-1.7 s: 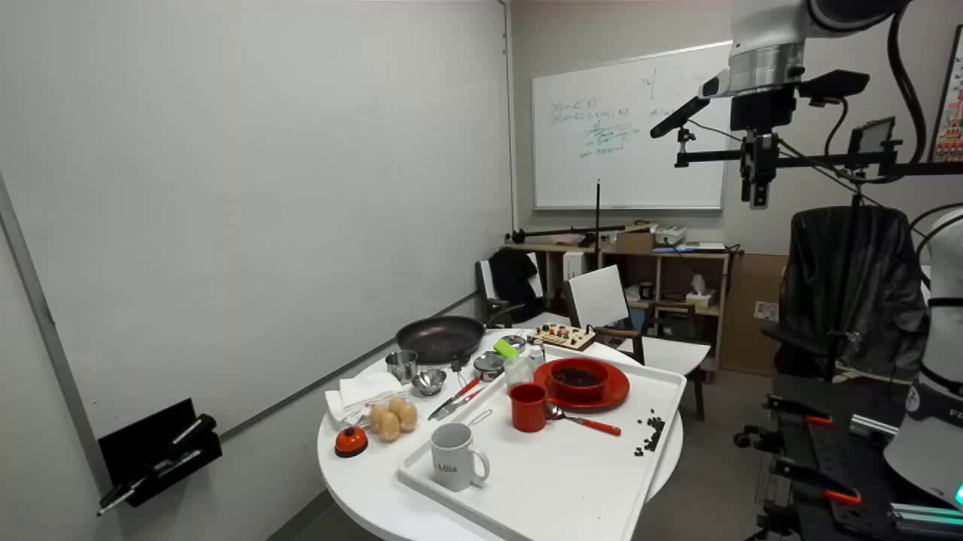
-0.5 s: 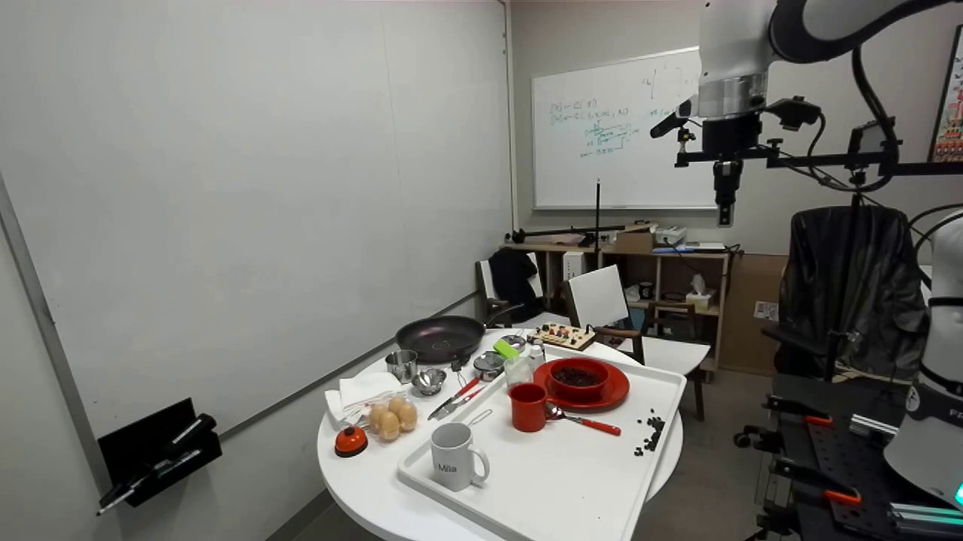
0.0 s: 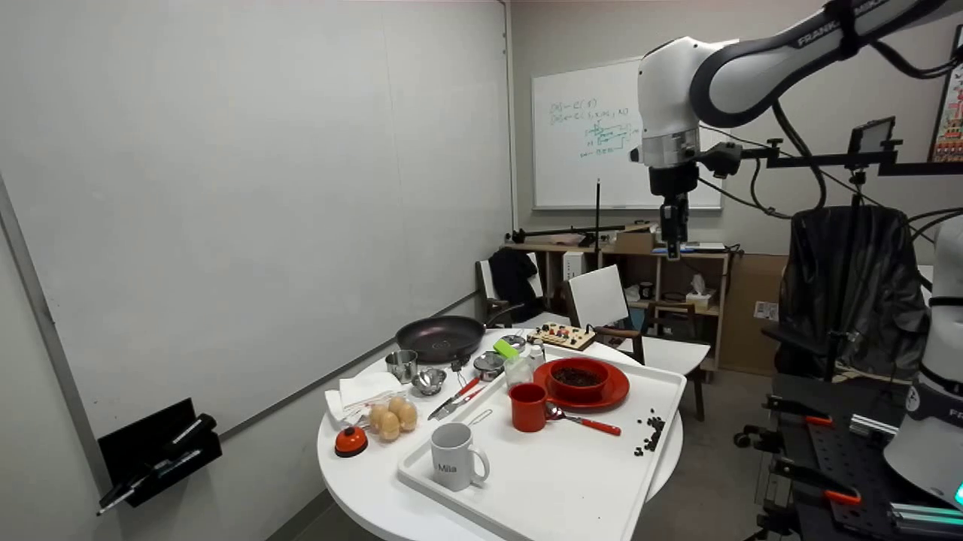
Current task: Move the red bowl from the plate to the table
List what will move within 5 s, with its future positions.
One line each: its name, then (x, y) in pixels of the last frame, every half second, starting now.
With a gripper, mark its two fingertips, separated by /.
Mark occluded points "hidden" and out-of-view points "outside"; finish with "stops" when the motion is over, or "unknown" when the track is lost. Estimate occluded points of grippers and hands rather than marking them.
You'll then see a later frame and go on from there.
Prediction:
gripper: (680, 241)/(673, 258) (651, 263)/(644, 280) (648, 279)/(635, 296) (636, 304)/(620, 321) (631, 314)/(616, 331) (622, 321)/(605, 338) (614, 333)/(596, 352) (611, 345)/(594, 363) (601, 355)/(585, 371) (613, 359)/(593, 371) (620, 356)/(598, 367)

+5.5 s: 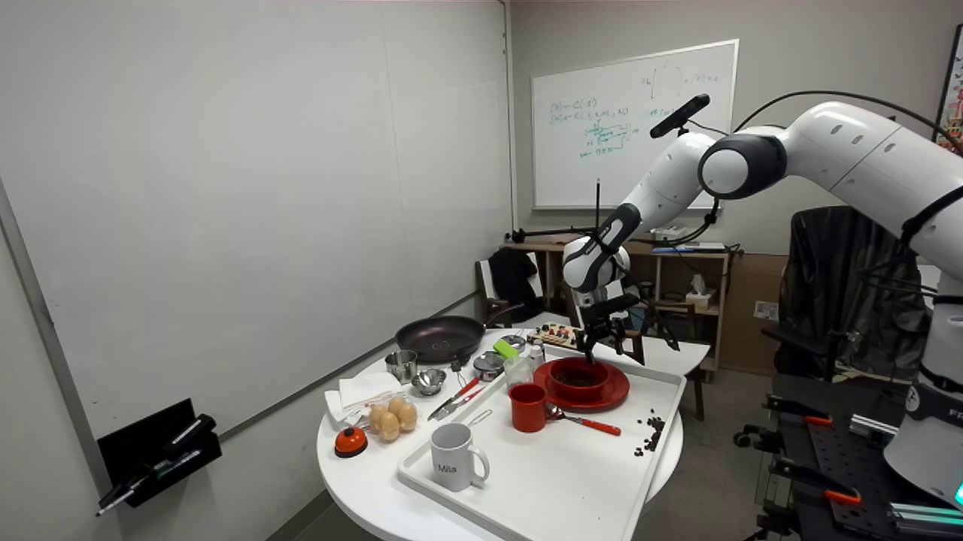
red bowl: (579, 379) (579, 379) (580, 379) (582, 378) (576, 375) (570, 371) (568, 365) (569, 360) (571, 358) (575, 363) (578, 368)
gripper: (619, 354)/(595, 364) (611, 360)/(585, 371) (620, 367)/(594, 379) (613, 375)/(601, 380) (600, 367)/(598, 368) (593, 365)/(591, 367) (590, 359)/(588, 360) (593, 348)/(591, 350) (588, 351)/(586, 352) (583, 355)/(582, 356) (579, 357)/(579, 358)

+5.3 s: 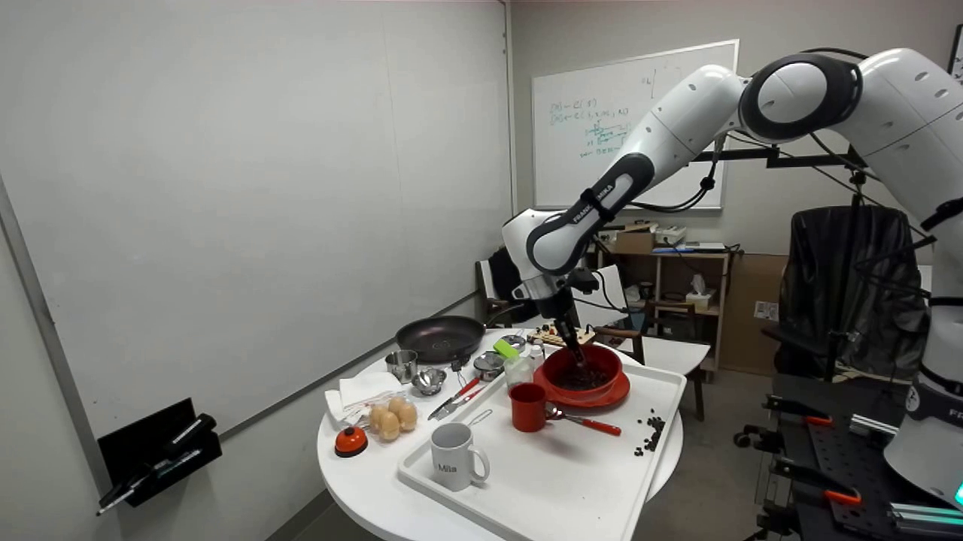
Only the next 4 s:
red bowl: (581, 371) (582, 377) (578, 389) (564, 401) (560, 425) (561, 430) (562, 434) (566, 440) (575, 446)
gripper: (581, 359)/(581, 360) (577, 361)/(578, 363) (578, 374)/(578, 376) (569, 388)/(569, 390) (568, 409)/(568, 411) (562, 416)/(561, 418) (565, 417)/(565, 419) (575, 419)/(575, 421) (581, 411)/(581, 421)

